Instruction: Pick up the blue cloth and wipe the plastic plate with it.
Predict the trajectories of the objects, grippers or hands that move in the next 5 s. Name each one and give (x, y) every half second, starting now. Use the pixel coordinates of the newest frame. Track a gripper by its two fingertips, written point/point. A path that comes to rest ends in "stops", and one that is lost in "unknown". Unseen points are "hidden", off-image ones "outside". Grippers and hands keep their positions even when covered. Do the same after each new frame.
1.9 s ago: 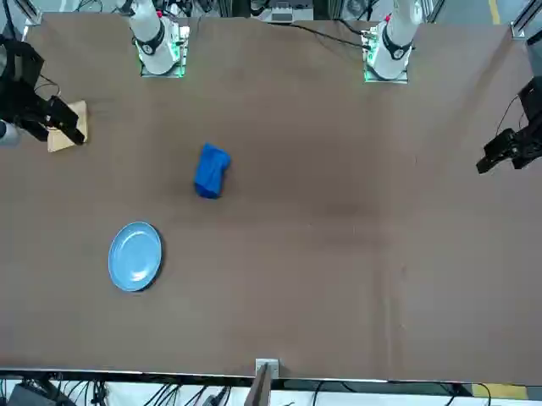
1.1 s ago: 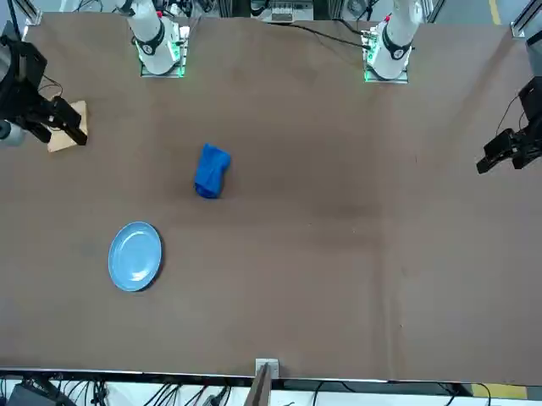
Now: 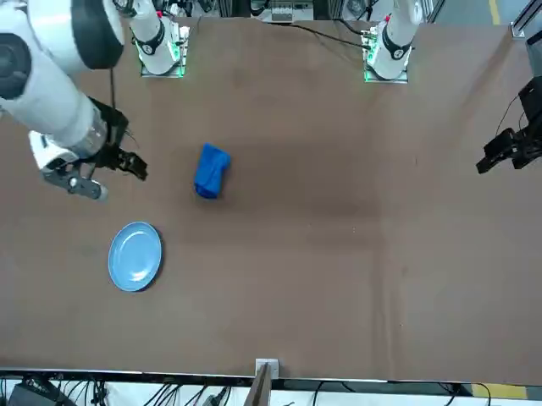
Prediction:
left gripper: (142, 178)/(147, 173) (178, 186)/(183, 179) (189, 179)/(198, 173) (201, 171)/(214, 167) (209, 166)/(226, 163) (209, 167)/(227, 164) (209, 167)/(228, 166) (207, 169)/(227, 168) (205, 172)/(226, 171) (206, 173)/(224, 173) (211, 172)/(218, 172)

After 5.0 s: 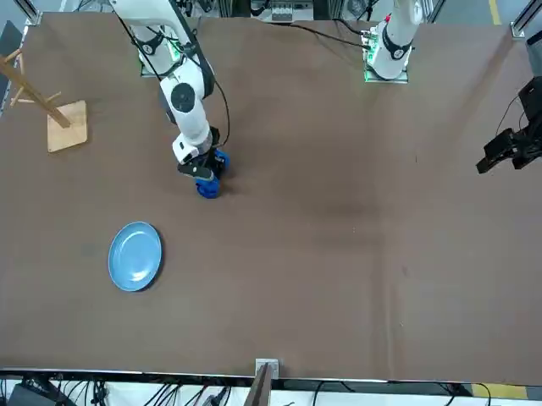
blue cloth: (212, 172) (211, 173) (206, 187) (196, 197) (168, 201) (138, 209) (124, 225) (120, 235) (119, 242) (117, 249) (118, 252)
left gripper: (211, 172)/(218, 172) (210, 173)/(217, 173) (205, 185)/(212, 185) (196, 192)/(202, 192) (169, 197)/(175, 196) (139, 204)/(145, 203) (123, 220)/(129, 219) (119, 230)/(124, 228) (117, 237)/(123, 236) (116, 245)/(121, 243) (118, 247)/(123, 246)

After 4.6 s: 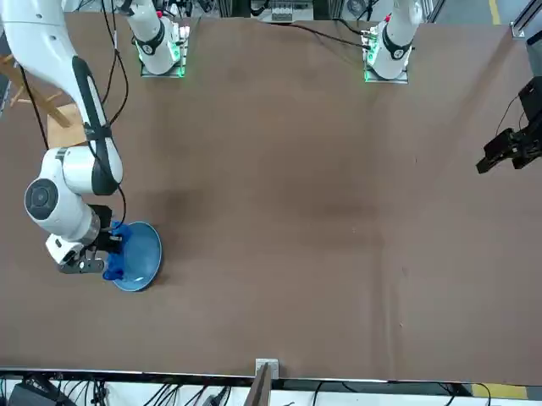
blue cloth: (117, 251) (118, 252) (120, 252) (121, 253) (123, 252) (128, 251) (138, 252) (143, 258) (138, 263) (123, 266) (126, 262)
left gripper: (116, 247)/(121, 245) (119, 248)/(124, 246) (121, 248)/(127, 246) (124, 249)/(130, 247) (126, 248)/(132, 247) (132, 248)/(138, 246) (143, 250)/(149, 249) (146, 256)/(152, 255) (140, 265)/(145, 264) (127, 265)/(133, 264) (130, 260)/(136, 259)

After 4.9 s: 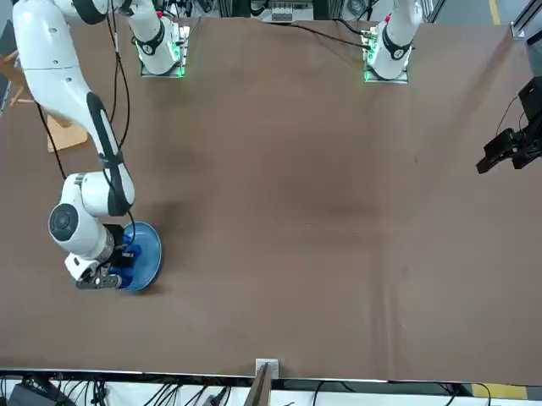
blue cloth: (124, 263) (130, 258) (136, 254) (141, 260) (131, 267) (123, 261) (135, 248) (147, 249) (143, 262) (131, 267) (126, 258)
left gripper: (128, 261)/(134, 260) (135, 257)/(141, 255) (142, 253)/(148, 251) (145, 260)/(151, 259) (134, 267)/(140, 266) (126, 261)/(132, 260) (139, 250)/(145, 248) (150, 251)/(156, 249) (146, 263)/(152, 262) (134, 266)/(140, 265) (129, 259)/(135, 257)

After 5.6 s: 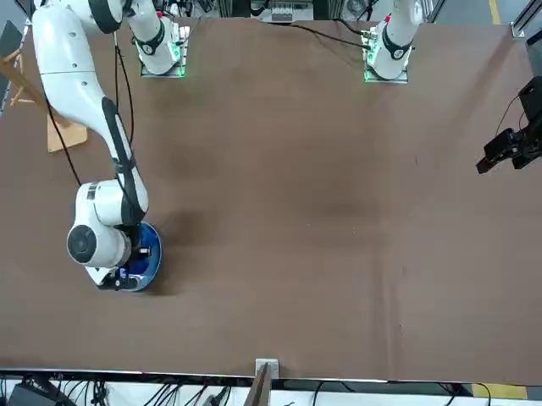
blue cloth: (141, 251) (145, 262) (134, 271) (129, 259) (133, 255) (144, 261) (135, 265) (128, 259) (128, 248) (141, 228) (169, 209)
left gripper: (145, 253)/(151, 251) (148, 261)/(154, 259) (138, 271)/(144, 270) (134, 260)/(139, 259) (137, 257)/(143, 255) (147, 261)/(153, 261) (138, 266)/(144, 264) (132, 259)/(138, 258) (130, 249)/(135, 247) (142, 230)/(148, 228) (171, 212)/(177, 211)

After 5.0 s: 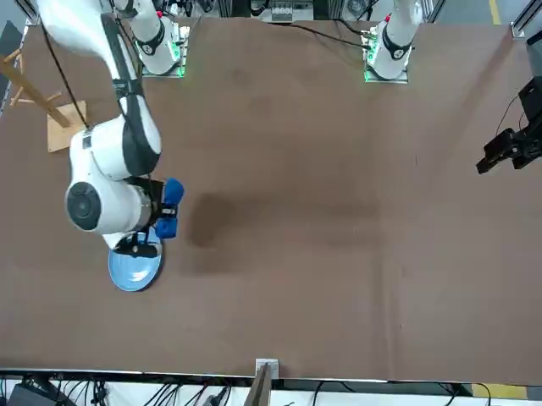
blue cloth: (169, 209) (189, 193) (200, 181) (205, 175) (207, 173) (208, 176) stops
left gripper: (171, 212)/(177, 211) (193, 197)/(199, 196) (205, 182)/(210, 181) (208, 174)/(215, 173) (210, 171)/(217, 171) (206, 179)/(213, 178) (197, 201)/(203, 195) (152, 227)/(157, 220) (121, 220)/(124, 212) (106, 200)/(110, 193) (92, 180)/(95, 174)

